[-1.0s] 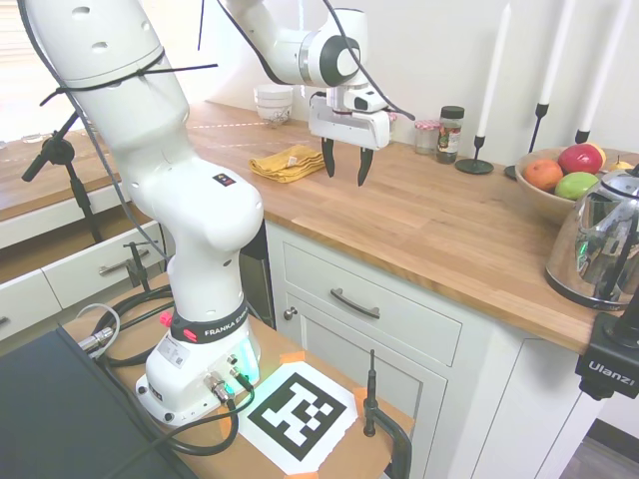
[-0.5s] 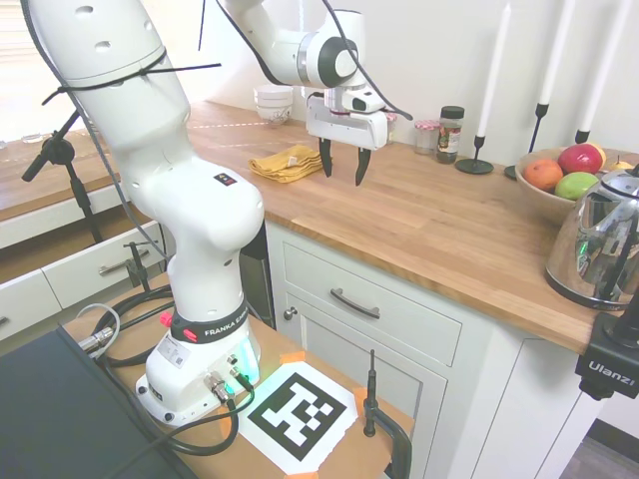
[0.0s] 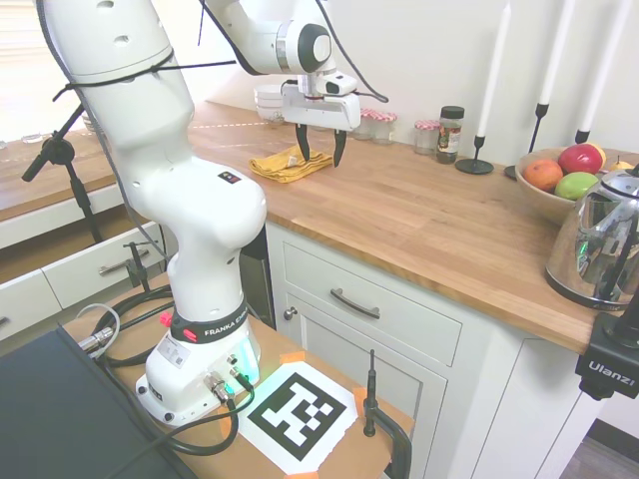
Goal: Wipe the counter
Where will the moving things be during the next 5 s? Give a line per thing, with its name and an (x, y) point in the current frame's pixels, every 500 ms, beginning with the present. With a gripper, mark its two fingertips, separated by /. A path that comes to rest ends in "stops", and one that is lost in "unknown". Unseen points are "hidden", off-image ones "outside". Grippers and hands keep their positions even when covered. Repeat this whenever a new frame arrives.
yellow cloth: (291, 164) (291, 164) (291, 164) (291, 164) (291, 164) (287, 163) (289, 163) (294, 163) (299, 164) (304, 165) (342, 175)
gripper: (335, 161)/(308, 156) (312, 149)/(287, 146) (308, 150)/(284, 148) (306, 150)/(282, 148) (307, 159)/(284, 156) (300, 160)/(279, 156) (303, 160)/(282, 156) (304, 159)/(293, 157) (305, 159)/(301, 158) (310, 161)/(308, 160) (349, 171)/(347, 170)

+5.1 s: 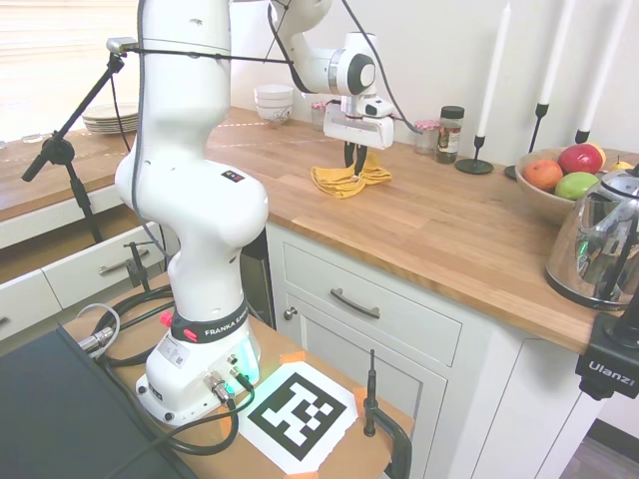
yellow cloth: (349, 177) (384, 186) (412, 196) (435, 205) (444, 209) (417, 198) (379, 186) (348, 178) (319, 171) (290, 164) (290, 164)
gripper: (357, 172)/(355, 172) (391, 181)/(389, 180) (418, 190)/(415, 189) (444, 201)/(441, 199) (454, 205)/(451, 204) (423, 193)/(421, 192) (382, 181)/(379, 180) (346, 172)/(344, 171) (316, 164)/(314, 164) (294, 159)/(292, 159) (294, 158)/(292, 158)

